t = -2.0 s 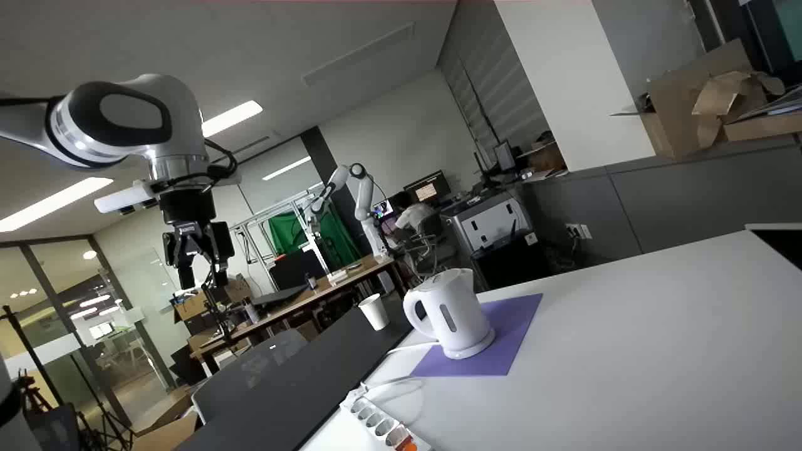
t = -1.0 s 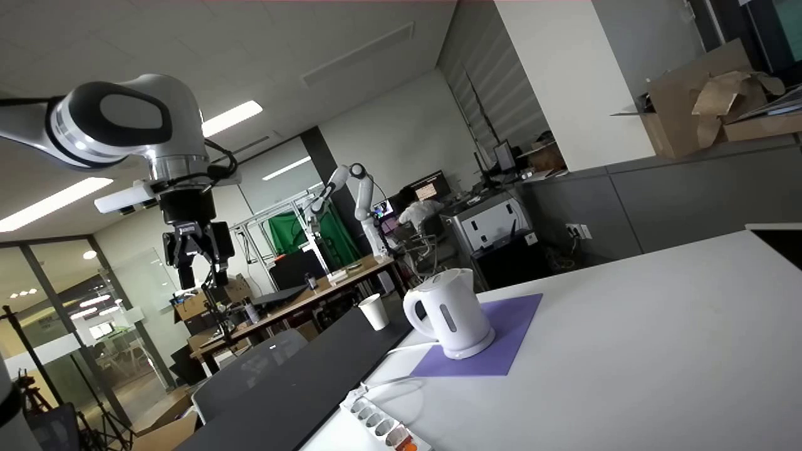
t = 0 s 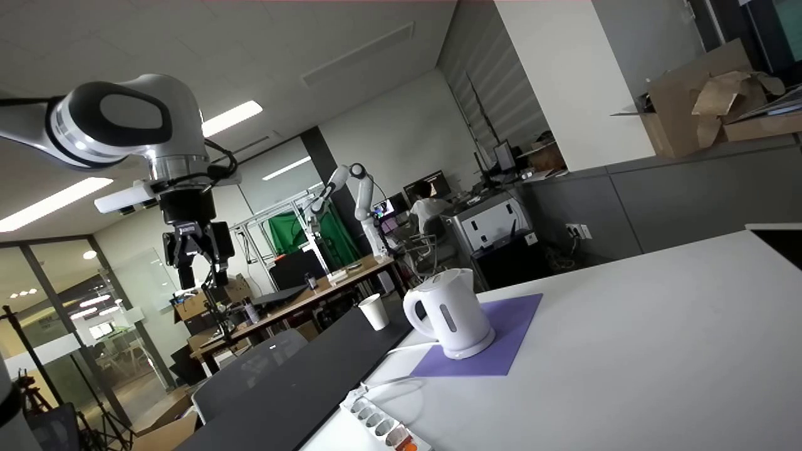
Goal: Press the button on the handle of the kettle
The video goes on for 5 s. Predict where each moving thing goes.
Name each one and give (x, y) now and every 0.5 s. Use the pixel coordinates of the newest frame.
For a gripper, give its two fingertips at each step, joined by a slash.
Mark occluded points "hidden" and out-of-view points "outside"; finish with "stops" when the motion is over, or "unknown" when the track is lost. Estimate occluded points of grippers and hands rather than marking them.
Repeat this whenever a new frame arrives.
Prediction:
gripper: (223, 284)/(191, 287) (230, 283)/(198, 286) (315, 253)/(281, 260) (383, 233)/(363, 240) (403, 222)/(400, 224) (403, 221)/(403, 221) (403, 221)/(403, 221) (401, 226)/(401, 226) (400, 252)/(400, 252) (398, 264)/(398, 264) (396, 268)/(396, 268)

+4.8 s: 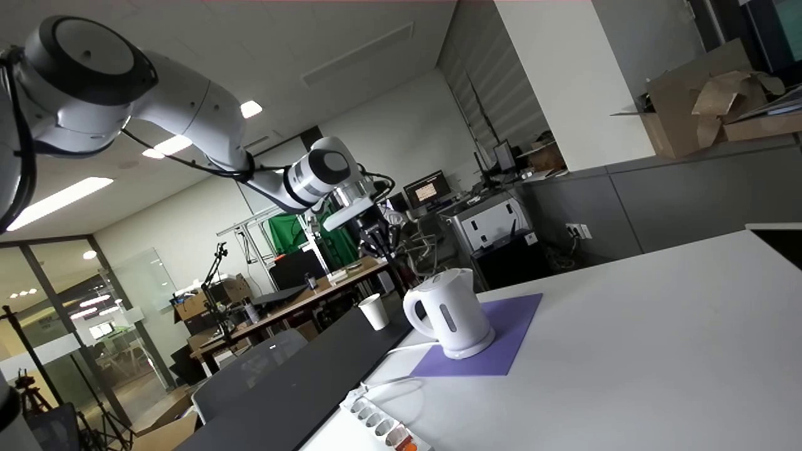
gripper: (396, 267)/(396, 267) (399, 267)/(399, 267) (405, 270)/(404, 270) (404, 276)/(403, 276) (404, 281)/(404, 281) (406, 285)/(406, 285) (412, 289)/(412, 289) (413, 288)/(413, 288) (406, 260)/(406, 260) (406, 244)/(402, 247) (414, 238)/(397, 249)

